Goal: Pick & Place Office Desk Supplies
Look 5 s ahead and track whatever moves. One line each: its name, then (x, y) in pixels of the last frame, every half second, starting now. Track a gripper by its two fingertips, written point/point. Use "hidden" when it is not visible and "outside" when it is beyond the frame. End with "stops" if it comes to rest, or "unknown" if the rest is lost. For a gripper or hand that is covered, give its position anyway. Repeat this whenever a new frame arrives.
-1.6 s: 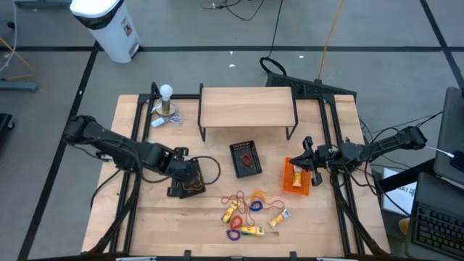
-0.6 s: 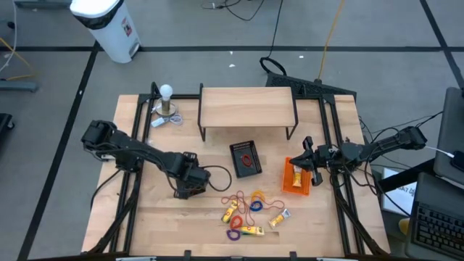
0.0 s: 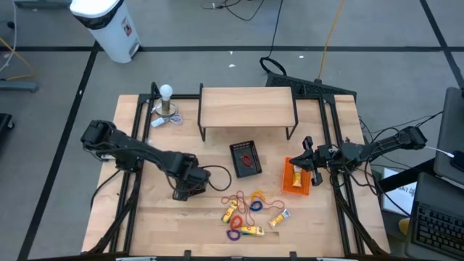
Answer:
robot's left gripper: (188, 177)/(186, 183) (195, 161)/(195, 163) (179, 145)/(179, 146) (184, 148)/(184, 148) (187, 153)/(187, 153) (187, 152)/(187, 152) (187, 148)/(187, 149) stops
robot's right gripper: (289, 162)/(289, 162) (289, 162)/(289, 162) (289, 162)/(289, 161) (288, 162)/(288, 161) (288, 162)/(288, 161) (288, 161)/(288, 161) (283, 158)/(283, 158) (270, 180)/(270, 180) (262, 203)/(260, 198) (258, 217)/(256, 211) (254, 213)/(253, 206)

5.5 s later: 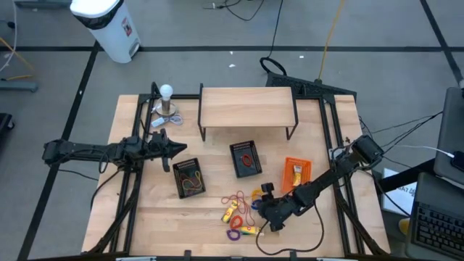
blue coiled hair tie: (257, 205) (257, 206) (257, 209) (262, 204) (268, 202) (270, 200) (274, 189) (282, 170) (289, 154) (293, 150) (297, 146)
robot's right gripper: (258, 211)/(257, 206) (258, 211)/(258, 208) (256, 214)/(256, 213) (263, 210)/(262, 209) (269, 206)/(268, 205) (272, 204)/(271, 203) (272, 194)/(272, 194) (284, 167)/(283, 166) (293, 154)/(292, 153) (297, 149)/(297, 149) (300, 150)/(300, 150)

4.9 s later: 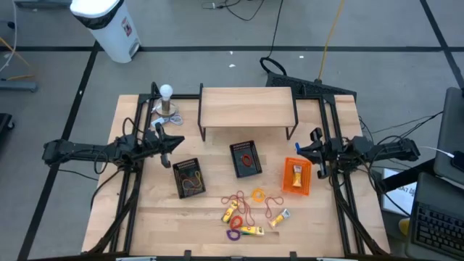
blue coiled hair tie: (297, 146) (297, 147) (296, 149) (293, 149) (290, 149) (285, 152) (268, 155) (251, 158) (247, 160) (243, 167) (243, 168)
robot's right gripper: (300, 150)/(300, 149) (300, 151)/(300, 151) (296, 154)/(296, 153) (294, 153)/(294, 152) (290, 153)/(290, 153) (286, 154)/(286, 153) (262, 159)/(262, 158) (245, 161)/(246, 161) (244, 163)/(244, 163) (244, 165)/(244, 162) (244, 167)/(245, 158)

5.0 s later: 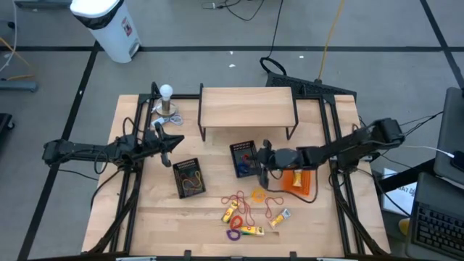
robot's left gripper: (184, 137)/(185, 137) (185, 138)/(185, 139) (185, 139)/(185, 140) (186, 140)/(186, 141) (187, 143)/(187, 144) (186, 141)/(186, 142) (202, 157)/(202, 158) (225, 192)/(225, 196) (228, 208)/(234, 219) (223, 210)/(229, 220) (223, 208)/(226, 216)
robot's right gripper: (244, 167)/(245, 158) (271, 152)/(271, 151) (295, 145)/(295, 145) (303, 147)/(303, 147) (300, 152)/(300, 152) (300, 156)/(300, 156) (300, 156)/(300, 156) (299, 157)/(299, 157) stops

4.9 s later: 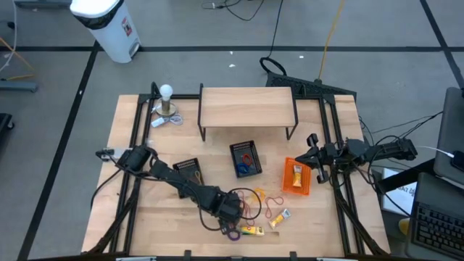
robot's left gripper: (222, 207)/(226, 216) (225, 205)/(228, 216) (225, 201)/(228, 212) (225, 200)/(228, 211) (227, 205)/(227, 209) (220, 196)/(220, 200) (207, 203)/(207, 206) (195, 195)/(196, 198) (212, 196)/(213, 201) (215, 181)/(214, 184) (214, 180)/(214, 184)

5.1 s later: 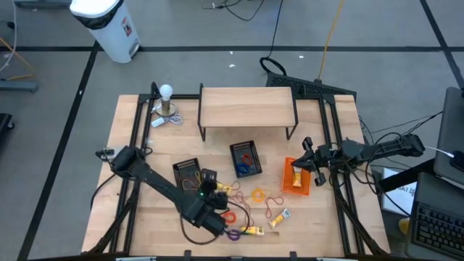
yellow glue tube: (220, 186) (196, 160) (201, 152) (215, 165) (229, 172) (233, 171) (234, 171) (235, 171) (237, 174) (242, 176) (260, 176)
robot's left gripper: (213, 180)/(213, 183) (192, 156)/(192, 160) (185, 140)/(185, 145) (211, 165)/(211, 169) (223, 170)/(223, 174) (226, 168)/(225, 172) (229, 167)/(228, 171) (229, 167)/(228, 171) (230, 168)/(229, 173) (228, 173)/(224, 186) (212, 155)/(207, 170)
robot's right gripper: (292, 164)/(292, 164) (293, 160)/(293, 160) (280, 154)/(280, 153) (263, 175)/(264, 162) (253, 180)/(255, 167) (240, 182)/(240, 168) (236, 177)/(236, 164) (236, 174)/(236, 167) (236, 173)/(236, 171) (241, 178)/(240, 175) (267, 177)/(267, 173)

